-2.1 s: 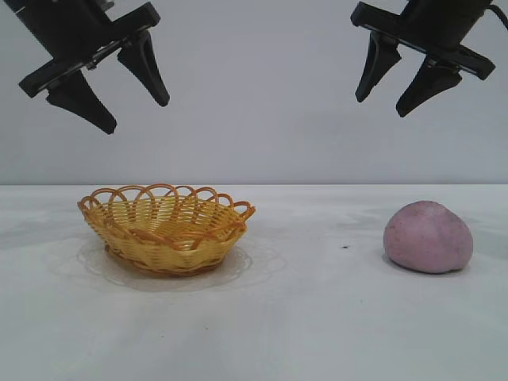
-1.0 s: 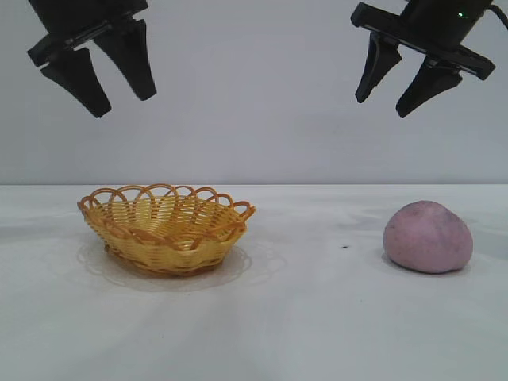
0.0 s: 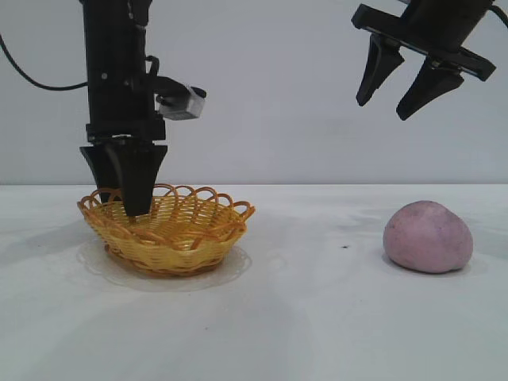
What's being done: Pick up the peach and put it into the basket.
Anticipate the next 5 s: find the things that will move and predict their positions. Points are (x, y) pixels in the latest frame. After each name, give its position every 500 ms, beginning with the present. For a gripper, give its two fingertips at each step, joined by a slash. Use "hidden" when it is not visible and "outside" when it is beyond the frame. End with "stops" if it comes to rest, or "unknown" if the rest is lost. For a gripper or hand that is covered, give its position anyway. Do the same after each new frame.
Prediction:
yellow wicker basket: (167, 230) (177, 221) (225, 178) (253, 193) (243, 221) (240, 226) stops
left gripper: (111, 204)/(138, 213) (133, 199)/(139, 201) (152, 160)/(161, 154) (162, 193)/(175, 179) (148, 222)/(172, 206) (118, 216)/(185, 188) (80, 148)/(130, 143) (38, 139)/(44, 138) outside outside outside
right gripper: (360, 103)/(402, 117) (361, 104)/(402, 118) (361, 104)/(402, 118) (361, 104)/(402, 118) (361, 104)/(402, 118) (361, 104)/(402, 118) (361, 104)/(402, 119) (362, 107)/(403, 121) (365, 111)/(406, 124) stops

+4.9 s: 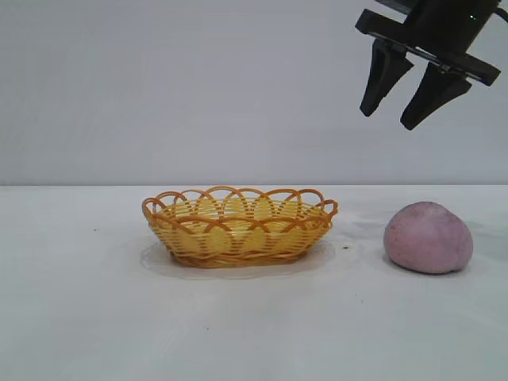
pink peach: (428, 238) (428, 238) (428, 238) (428, 238) (428, 238) (428, 237) (430, 229) (429, 189) (324, 110) (259, 174) (248, 214)
right gripper: (365, 113)/(407, 127) (369, 115)/(411, 130) (383, 60)/(424, 78) (420, 64)/(457, 83) (433, 97)/(478, 108) (416, 140)/(458, 143) (427, 178)/(451, 177) (433, 172)/(443, 168) (333, 94)/(342, 91) (264, 161)/(273, 158) (234, 181)/(283, 179)

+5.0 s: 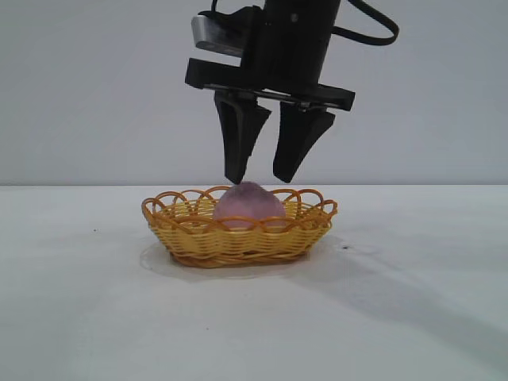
right gripper: (234, 181)/(283, 179) (335, 145)/(385, 145) (435, 109)/(482, 111) (505, 87)/(506, 89) outside outside outside outside outside outside outside

